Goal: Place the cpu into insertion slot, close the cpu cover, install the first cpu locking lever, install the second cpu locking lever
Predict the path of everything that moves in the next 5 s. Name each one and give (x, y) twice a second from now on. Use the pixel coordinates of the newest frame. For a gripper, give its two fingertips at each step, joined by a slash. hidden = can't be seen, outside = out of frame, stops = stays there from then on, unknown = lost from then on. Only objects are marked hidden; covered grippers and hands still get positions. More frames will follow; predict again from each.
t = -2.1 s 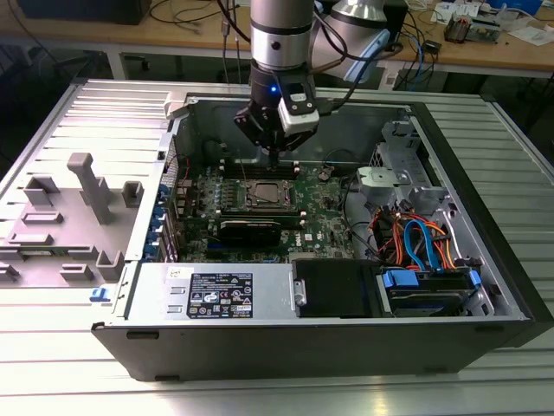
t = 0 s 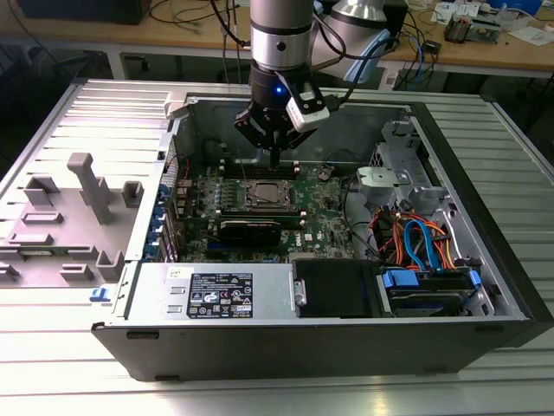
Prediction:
gripper: (275, 165)/(275, 165) (275, 165)/(275, 165) (275, 165)/(275, 165) (275, 166)/(275, 166) (275, 166)/(275, 166) (275, 166)/(275, 166) (273, 166)/(273, 166) (266, 166)/(266, 166) (257, 166)/(256, 166) (247, 165)/(247, 165) (240, 163)/(239, 163)

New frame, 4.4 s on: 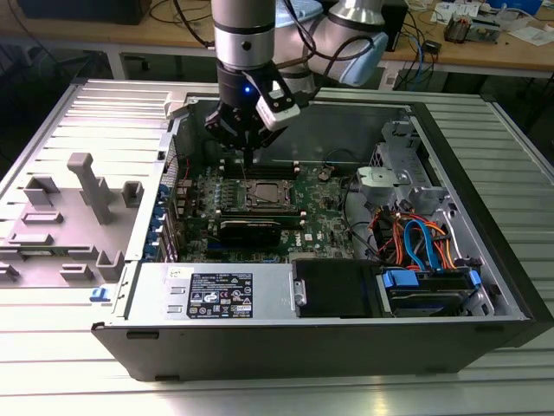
metal CPU locking lever: (242, 168) (242, 168) (242, 168) (242, 168) (243, 168) (243, 168) (244, 168) (245, 168) (246, 169) (250, 170) (254, 171)
gripper: (249, 165)/(248, 165) (241, 164)/(241, 164) (235, 163)/(234, 163) (231, 163)/(231, 163) (231, 159)/(231, 159) (231, 157)/(231, 157) (232, 156)/(232, 157) (238, 158)/(238, 158) (242, 158)/(241, 158) stops

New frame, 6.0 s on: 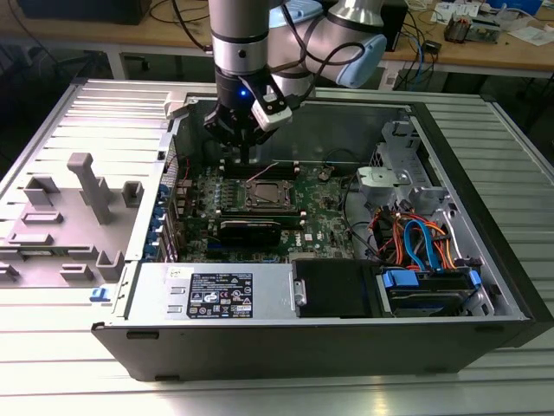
gripper: (245, 161)/(245, 161) (247, 165)/(247, 165) (247, 165)/(247, 165) (248, 165)/(247, 165) (248, 165)/(248, 165) (251, 166)/(251, 166) (253, 166)/(253, 166) (256, 166)/(255, 166) (258, 168)/(258, 168) stops

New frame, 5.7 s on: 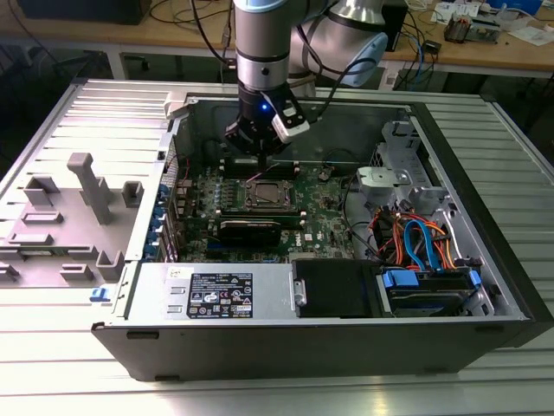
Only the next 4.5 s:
gripper: (262, 168)/(261, 168) (264, 170)/(264, 170) (266, 170)/(266, 170) (268, 171)/(268, 171) (270, 172)/(269, 173) (272, 174)/(272, 174) (274, 175)/(274, 175) stops

